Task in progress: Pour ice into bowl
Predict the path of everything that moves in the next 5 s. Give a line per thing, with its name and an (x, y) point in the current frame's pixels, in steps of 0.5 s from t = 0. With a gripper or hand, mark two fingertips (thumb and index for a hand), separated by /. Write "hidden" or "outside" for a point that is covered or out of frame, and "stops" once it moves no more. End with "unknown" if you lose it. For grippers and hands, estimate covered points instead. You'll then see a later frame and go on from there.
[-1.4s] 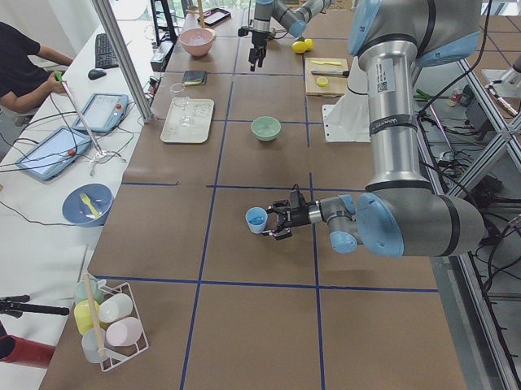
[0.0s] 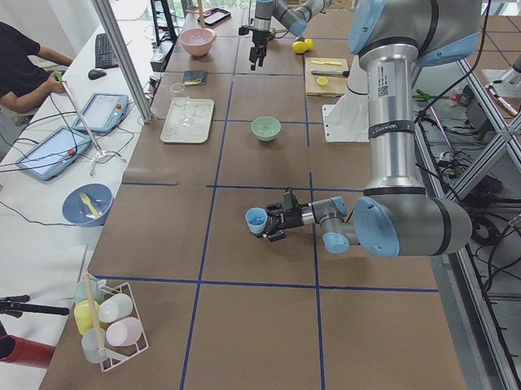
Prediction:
light blue cup: (256, 220) (255, 220) (253, 220) (252, 211) (252, 193) (253, 164) (255, 142) (258, 130) (262, 118) stops
ice cubes: (256, 219) (255, 219) (253, 219) (252, 211) (252, 197) hidden hidden hidden hidden hidden hidden
robot's left gripper: (257, 235)/(257, 217) (252, 233)/(252, 214) (249, 234)/(248, 216) (247, 229)/(247, 216) (245, 205)/(248, 192) (243, 169)/(248, 159) (246, 145)/(250, 142) (253, 125)/(257, 126) (254, 116)/(258, 124) stops
robot's right gripper: (256, 72)/(262, 69) (256, 72)/(262, 69) (256, 72)/(263, 68) (256, 72)/(262, 69) (255, 72)/(262, 68) (252, 68)/(259, 65) (251, 65)/(258, 62) stops

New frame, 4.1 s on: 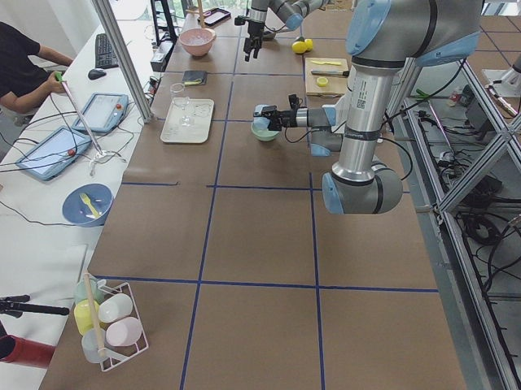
light blue cup: (262, 117) (262, 118) (263, 118) (263, 119) (262, 119) (262, 119) (264, 121) (265, 134) (265, 155) (266, 176) (263, 178)
robot's left gripper: (254, 116)/(258, 125) (256, 116)/(259, 129) (257, 113)/(258, 127) (257, 112)/(258, 127) (255, 111)/(257, 125) (254, 120)/(257, 126) (255, 126)/(258, 124) (256, 139)/(259, 135) (255, 163)/(259, 163) (255, 182)/(259, 183) (255, 188)/(259, 185)

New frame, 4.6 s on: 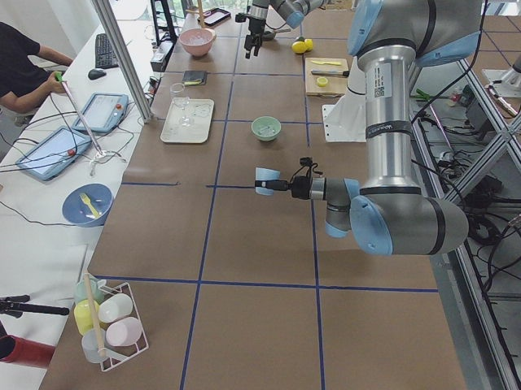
light blue cup: (266, 181) (262, 177) (258, 173) (253, 169) (251, 167) (250, 166) (250, 170) (252, 173) (255, 174) (256, 175) (260, 174)
robot's left gripper: (255, 184)/(259, 184) (255, 190)/(259, 187) (254, 190)/(257, 188) (244, 174)/(245, 172) (239, 163)/(240, 158) (238, 167)/(240, 162) (239, 174)/(241, 174) (241, 174)/(243, 177) (245, 173)/(247, 179) (246, 173)/(248, 182) (250, 173)/(252, 182)

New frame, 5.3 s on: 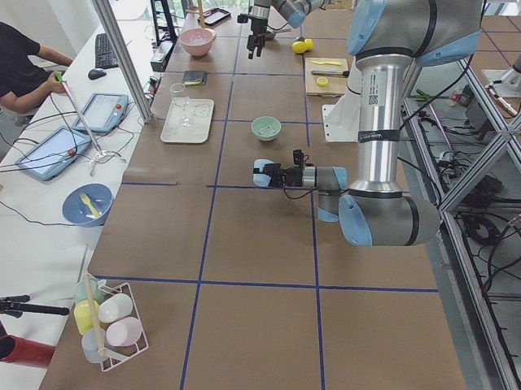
light blue cup: (263, 173) (271, 173) (279, 173) (284, 174) (284, 175) (285, 177) (285, 177) (285, 178) (286, 195) (286, 212) (287, 220)
hand on the right: outside outside outside outside outside outside outside (87, 33)/(86, 28) (93, 34)/(94, 30) (99, 36)/(103, 32) (103, 37)/(107, 32)
robot's left gripper: (254, 172)/(256, 180) (262, 174)/(265, 176) (271, 175)/(275, 173) (275, 179)/(278, 178) stops
robot's right gripper: (253, 61)/(261, 59) (254, 60)/(261, 58) (254, 60)/(262, 58) (255, 60)/(262, 58) (255, 59)/(262, 57) (256, 59)/(263, 56) (254, 58)/(262, 56) (250, 55)/(258, 53) (245, 49)/(252, 47) (240, 37)/(246, 35) (240, 23)/(244, 19)

